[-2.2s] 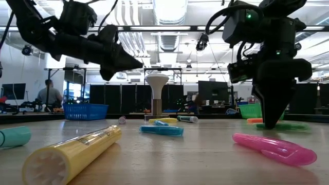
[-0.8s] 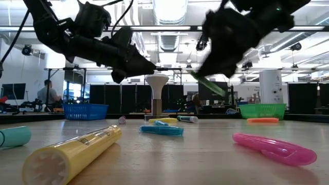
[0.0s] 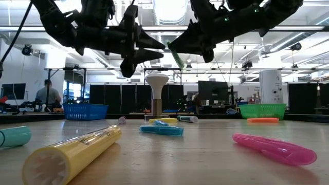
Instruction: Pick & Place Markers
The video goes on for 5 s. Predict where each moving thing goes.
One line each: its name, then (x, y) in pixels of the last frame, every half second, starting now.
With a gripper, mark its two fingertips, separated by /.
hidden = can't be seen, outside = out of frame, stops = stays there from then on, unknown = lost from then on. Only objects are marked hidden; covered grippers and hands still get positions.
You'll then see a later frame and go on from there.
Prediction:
green highlighter: (175, 55) (174, 52) (173, 54) (172, 55) (169, 38) (167, 31) (167, 31) (167, 31) (162, 35) (129, 50) (29, 54)
robot's left gripper: (162, 55)/(163, 48) (162, 54)/(164, 47) (162, 55)/(164, 47) (163, 50)/(164, 43) (164, 45)/(165, 38) (167, 40)/(167, 32) (168, 37)/(168, 31) (168, 36)/(168, 34) (167, 37)/(167, 35) (130, 56)/(131, 53) (13, 55)/(15, 52)
robot's right gripper: (169, 48)/(170, 49) (168, 46)/(169, 48) (165, 47)/(166, 49) (166, 47)/(167, 49) (167, 29)/(167, 31) (165, 23)/(165, 25) (165, 22)/(165, 24) (164, 16)/(165, 23) (170, 9)/(172, 19) (207, 23)/(207, 30) (225, 33)/(224, 39)

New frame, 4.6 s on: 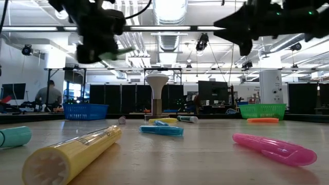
green highlighter: (116, 53) (8, 54) hidden hidden hidden hidden hidden hidden hidden hidden hidden
robot's left gripper: (116, 57)/(117, 54) outside outside outside outside outside (22, 58)/(17, 52) (150, 66)/(150, 66) (144, 48)/(144, 48) (138, 57)/(138, 57) (138, 63)/(138, 63)
robot's right gripper: (213, 25)/(213, 32) (225, 33)/(224, 39) (226, 35)/(225, 41) (227, 36)/(226, 42) (227, 36)/(226, 42) (227, 36)/(226, 42) (227, 38)/(226, 44) (224, 44)/(223, 49) (220, 63)/(220, 64) (200, 85)/(204, 88) (166, 98)/(176, 103)

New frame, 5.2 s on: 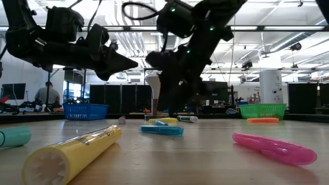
blue highlighter: (161, 124) (165, 121) (170, 107) (156, 44) (151, 20) (139, 28) (127, 36) (116, 44) (21, 52) hidden hidden
robot's left gripper: (137, 64)/(137, 64) (134, 71)/(134, 71) (136, 61)/(136, 61) (137, 42)/(136, 36) (145, 21)/(142, 15) (149, 11)/(147, 5) (148, 8)/(147, 5) (127, 37)/(127, 33) (31, 53)/(31, 48) outside outside
robot's right gripper: (159, 110)/(169, 113) (166, 126)/(170, 127) (173, 108)/(174, 109) (158, 46)/(159, 48) (152, 22)/(153, 24) (152, 20)/(152, 22) (153, 26)/(154, 31) (179, 60)/(180, 64) (195, 77)/(195, 77) (197, 73)/(197, 73) (197, 73)/(197, 73)

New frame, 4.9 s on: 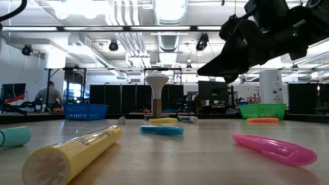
teal marker: (8, 138) (8, 138) (8, 138) (8, 138) (9, 138) (11, 135) (101, 58) (141, 38) (158, 38) (157, 38) (160, 36)
robot's left gripper: outside outside outside outside outside outside (89, 53)/(94, 50) (163, 47)/(165, 44) (159, 50)/(158, 48) stops
robot's right gripper: (197, 73)/(197, 73) (199, 77)/(199, 77) (202, 77)/(202, 77) (204, 80)/(204, 80) (204, 78)/(204, 78) (205, 77)/(205, 77) (211, 85)/(211, 85) (206, 78)/(206, 78) (187, 23)/(187, 25) (153, 18)/(157, 28) (149, 14)/(150, 16)

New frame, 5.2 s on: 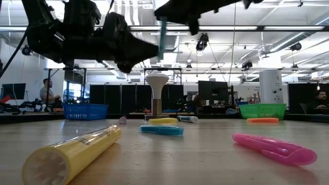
teal marker: (162, 35) (225, 65) (252, 86) (255, 100) (259, 114) stops
orange highlighter: (263, 120) (263, 120) (263, 120) (263, 120) (263, 120) (263, 120) (263, 120) (263, 120) (250, 113) (216, 90) (183, 61)
robot's left gripper: (158, 53)/(158, 49) (152, 56)/(152, 51) (152, 56)/(152, 52) (152, 55)/(152, 51) (152, 54)/(152, 49) (152, 55)/(152, 50) (153, 50)/(152, 45) (153, 51)/(152, 46) (153, 53)/(152, 48) (153, 54)/(152, 48) (157, 45)/(155, 39)
robot's right gripper: (156, 13)/(156, 15) (222, 56)/(223, 56) (246, 88)/(248, 88) (247, 102)/(251, 101) (241, 84)/(244, 85) (236, 74)/(236, 74) (249, 96)/(251, 97) (252, 119)/(253, 118) (252, 122)/(252, 122) (194, 65)/(194, 66) (160, 26)/(160, 27)

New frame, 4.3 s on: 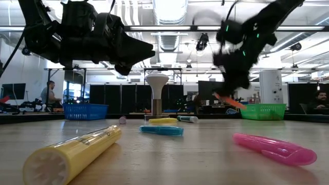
orange highlighter: (230, 101) (196, 73) (163, 44) (147, 40) (132, 53) (77, 60) hidden hidden hidden hidden hidden
robot's left gripper: (153, 54)/(152, 48) (156, 50)/(154, 43) (158, 42)/(156, 35) (157, 40)/(157, 38) (143, 64)/(143, 62) (84, 75)/(84, 72) outside outside outside outside (125, 56)/(125, 56)
robot's right gripper: (220, 98)/(220, 99) (172, 29)/(172, 31) (150, 24)/(150, 25) (150, 15)/(151, 22) (178, 16)/(178, 21) (194, 40)/(194, 41) (200, 47)/(200, 48) stops

